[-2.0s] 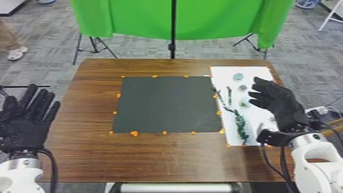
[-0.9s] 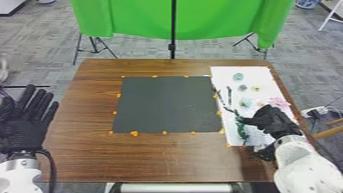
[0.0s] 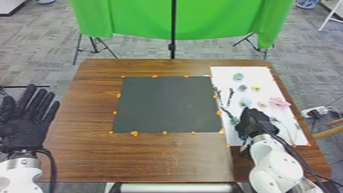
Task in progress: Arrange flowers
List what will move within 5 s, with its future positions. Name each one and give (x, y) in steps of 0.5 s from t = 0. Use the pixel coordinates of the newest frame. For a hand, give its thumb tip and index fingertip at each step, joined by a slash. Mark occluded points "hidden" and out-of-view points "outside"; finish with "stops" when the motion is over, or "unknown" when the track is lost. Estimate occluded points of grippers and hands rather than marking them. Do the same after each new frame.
green leafy sprig: (239, 128) (241, 123) (199, 111) (159, 111) (147, 117) (145, 119) (144, 117) (144, 116) (143, 114) stops
left robot hand: (9, 97)/(32, 86) (1, 101)/(23, 89) (2, 103)/(20, 91) (14, 96)/(37, 85) (14, 96)/(39, 84) (8, 100)/(33, 88) (11, 99)/(36, 87) (17, 96)/(41, 85) (23, 93)/(47, 83) (23, 93)/(47, 83) (4, 99)/(33, 87)
right robot hand: (236, 128)/(244, 110) (237, 123)/(245, 113) (190, 107)/(195, 97) (155, 104)/(162, 94) (143, 105)/(154, 93) (151, 112)/(162, 97) (147, 115)/(157, 101) (139, 118)/(147, 104) (131, 121)/(138, 107) (132, 118)/(139, 105) (156, 96)/(173, 82)

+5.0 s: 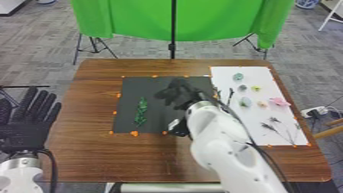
thin branched stem with buds: (282, 130) hidden (282, 130) (283, 128) (252, 106) (202, 99) (166, 117) (166, 114) (163, 116) stops
left robot hand: (4, 99)/(33, 87) (1, 103)/(29, 90) (3, 105)/(29, 92) (5, 107)/(31, 95) (7, 108)/(33, 96) (14, 105)/(40, 94) (28, 97)/(53, 88) (33, 96)/(57, 87) (33, 97)/(57, 88) (30, 99)/(55, 90) (27, 100)/(52, 91)
right robot hand: (156, 96)/(173, 82) (250, 90)/(272, 77) (282, 124)/(300, 110) (286, 129)/(296, 116) (258, 109)/(267, 96) (208, 99)/(215, 85) (171, 113)/(175, 99) (166, 111)/(172, 98) (162, 113)/(168, 99) (185, 109)/(193, 95) (207, 106)/(218, 91)

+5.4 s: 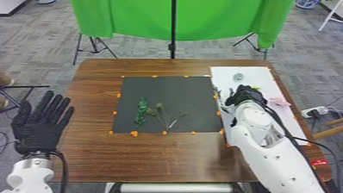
long dark green stem: (220, 100) (220, 100) (220, 106) (200, 114) (189, 118) (188, 119) (188, 120) (188, 120) (188, 120) hidden hidden
short dark green stem: (230, 97) hidden hidden hidden hidden hidden (199, 116) (199, 116) (199, 116) hidden hidden
pale blue rose: hidden hidden hidden hidden (250, 102) hidden hidden hidden hidden (131, 99) (130, 103)
left robot hand: (25, 101)/(50, 92) (29, 102)/(54, 93) (31, 103)/(55, 93) (32, 103)/(55, 94) (32, 104)/(55, 94) (30, 105)/(54, 95) (29, 106)/(53, 96) (30, 106)/(54, 96) stops
right robot hand: (226, 103)/(238, 88) (223, 100)/(229, 86) (222, 105)/(230, 91) (204, 113)/(211, 98) (198, 115)/(206, 99) (207, 107)/(222, 92) (230, 95)/(246, 82) (238, 102)/(246, 88) (218, 105)/(220, 90) (155, 102)/(155, 86) (129, 104)/(127, 88)

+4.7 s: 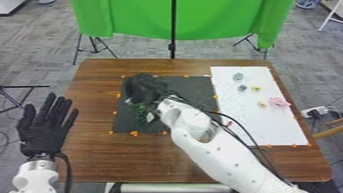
pale blue rose: (131, 99) (130, 105) (128, 111) (128, 118) stops
small peach flower: (262, 104) (262, 104) (262, 104) (262, 104) hidden (262, 104) (256, 102) (214, 92) (148, 89) hidden hidden
left robot hand: (29, 105)/(52, 94) (33, 104)/(55, 93) (36, 102)/(59, 92) (37, 102)/(59, 93) (33, 106)/(55, 96) (29, 109)/(53, 99) (30, 109)/(53, 100) (33, 109)/(56, 99) (43, 106)/(65, 97) (46, 101)/(68, 92) (47, 100)/(69, 92)
right robot hand: (130, 101)/(129, 84) (128, 106)/(126, 90) (125, 111)/(123, 96) (126, 108)/(123, 97) (204, 87)/(205, 69) (262, 109)/(267, 95) (254, 106)/(260, 94) (214, 95)/(219, 80) (150, 93)/(150, 79) (151, 100)/(151, 84) (145, 96)/(144, 84)

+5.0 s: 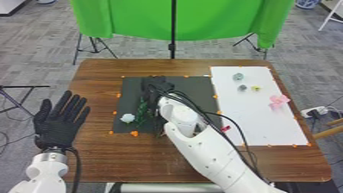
large pink flower: (279, 101) (279, 101) (279, 101) (278, 101) (270, 106) (217, 90) (146, 103) (153, 112) (154, 115) stops
left robot hand: (47, 100)/(69, 92) (43, 103)/(65, 95) (39, 107)/(62, 98) (36, 110)/(59, 101) (38, 111)/(61, 101) (36, 112)/(59, 102) (42, 109)/(64, 100) (41, 109)/(63, 99) stops
right robot hand: (145, 96)/(144, 84) (169, 84)/(168, 70) (218, 88)/(220, 74) (274, 107)/(279, 95) (272, 107)/(276, 96) (221, 90)/(225, 79) (152, 103)/(152, 89) (156, 109)/(154, 95) (160, 110)/(155, 97) (215, 100)/(214, 86) (246, 95)/(246, 80)

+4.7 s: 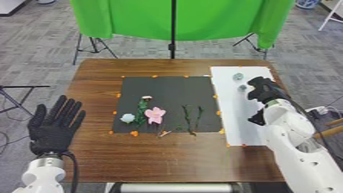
small grey-blue flower: (242, 88) (242, 88) (242, 88) (203, 92) (171, 110) (171, 115) stops
small yellow flower: hidden hidden hidden (256, 88) (256, 88) (256, 88) hidden hidden hidden hidden (195, 106)
right robot hand: (249, 96)/(249, 83) (244, 94)/(244, 79) (241, 92)/(244, 80) (203, 93)/(204, 83) (171, 111)/(170, 99) (174, 113)/(173, 101) (219, 97)/(221, 84) (247, 89)/(252, 77) (243, 89)/(247, 78) (218, 91)/(219, 78) (191, 104)/(192, 89)

